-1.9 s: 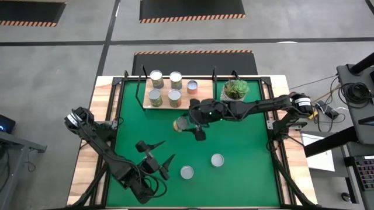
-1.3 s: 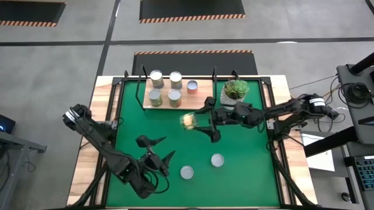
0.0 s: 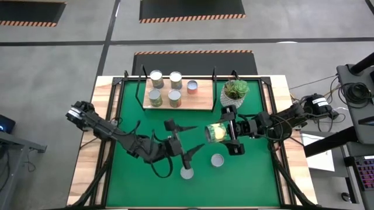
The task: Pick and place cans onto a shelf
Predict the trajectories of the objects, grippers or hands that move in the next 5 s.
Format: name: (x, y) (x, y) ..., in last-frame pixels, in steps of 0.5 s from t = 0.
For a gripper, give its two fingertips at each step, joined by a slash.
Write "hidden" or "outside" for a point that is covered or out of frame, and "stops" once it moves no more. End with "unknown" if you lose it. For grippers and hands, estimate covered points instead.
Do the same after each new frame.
green and yellow labelled can: (216, 132) (214, 131) (213, 131) (212, 130) (198, 117) hidden hidden hidden hidden hidden hidden
robot's left gripper: (197, 127)/(204, 143) (200, 124)/(207, 144) (205, 118)/(211, 139) (207, 121)/(211, 138) (198, 115)/(204, 129) (184, 101)/(191, 112) (186, 100)/(192, 109) (190, 99)/(194, 109) (191, 95)/(193, 105) stops
robot's right gripper: (220, 139)/(217, 123) (218, 138)/(216, 122) (217, 138)/(215, 122) (216, 137)/(215, 120) (215, 133)/(215, 114) (206, 130)/(206, 113) (211, 129)/(210, 113) stops

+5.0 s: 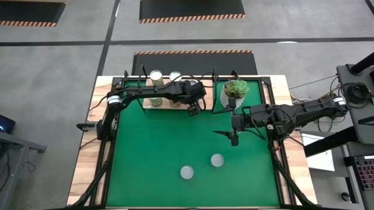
robot's left gripper: (192, 95)/(195, 105) (191, 94)/(195, 106) (192, 92)/(195, 104) (187, 102)/(190, 112) (183, 122)/(186, 132) (166, 111)/(170, 121) (160, 109)/(160, 110) stops
robot's right gripper: (212, 131)/(211, 115) (213, 131)/(211, 115) (213, 131)/(211, 115) (214, 132)/(212, 116) (206, 123)/(207, 110) (198, 108)/(198, 105) (194, 99)/(194, 99) (192, 100)/(192, 100) (191, 100)/(191, 100) stops

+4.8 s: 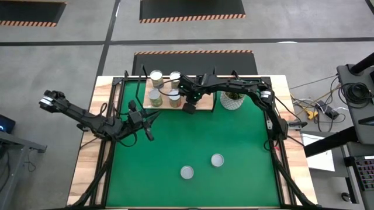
robot's right gripper: (189, 100)/(189, 100) (189, 99)/(189, 99) (187, 118)/(187, 117) (187, 160)/(187, 159) (191, 179)/(188, 166) (191, 177)/(187, 162) (188, 178)/(184, 165) (187, 176)/(184, 165) (191, 134)/(191, 122) (201, 97)/(203, 86) (204, 92)/(206, 82)

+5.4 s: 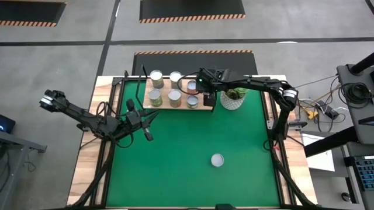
short silver can: (217, 160) (217, 160) (217, 160) (217, 160) (217, 160) (217, 160) (217, 160) (217, 160) (215, 159) (212, 159) (208, 160)
robot's right gripper: (205, 94)/(206, 84) (205, 96)/(206, 85) (204, 96)/(205, 86) (204, 97)/(206, 85) (202, 95)/(204, 85) (199, 119)/(199, 111) (210, 142)/(210, 137) (222, 157)/(222, 148) (225, 170)/(225, 160) (217, 167)/(218, 159) (210, 169)/(212, 157)

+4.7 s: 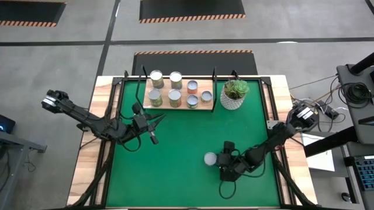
short silver can: (210, 159) (206, 160) (204, 162) (202, 147) (200, 127) hidden hidden hidden hidden hidden hidden
robot's left gripper: (165, 113)/(165, 114) (165, 114)/(165, 115) (165, 115)/(165, 115) (164, 113)/(165, 114) (160, 111)/(161, 112) (156, 109)/(156, 110) stops
robot's right gripper: (214, 166)/(215, 157) (207, 172)/(208, 158) (201, 170)/(204, 158) (198, 155)/(202, 145) (199, 135)/(204, 125) (202, 117)/(203, 106) (206, 111)/(207, 101) (205, 114)/(205, 104) (206, 111)/(206, 100) (206, 110)/(206, 98) (204, 107)/(205, 95)

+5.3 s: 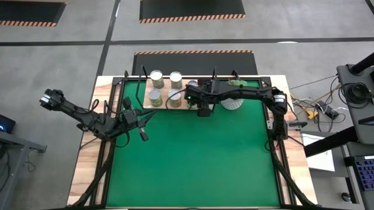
robot's left gripper: (156, 110)/(156, 110) (160, 114)/(161, 115) (179, 116)/(179, 116) (200, 97)/(200, 97) (208, 97)/(208, 97) (207, 94)/(207, 94) (206, 93)/(206, 93) (206, 96)/(206, 96) (189, 100)/(189, 100) (192, 101)/(192, 101) (194, 101)/(194, 101)
robot's right gripper: (200, 101)/(201, 93) (199, 114)/(199, 113) (210, 123)/(210, 123) (219, 121)/(219, 121) stops

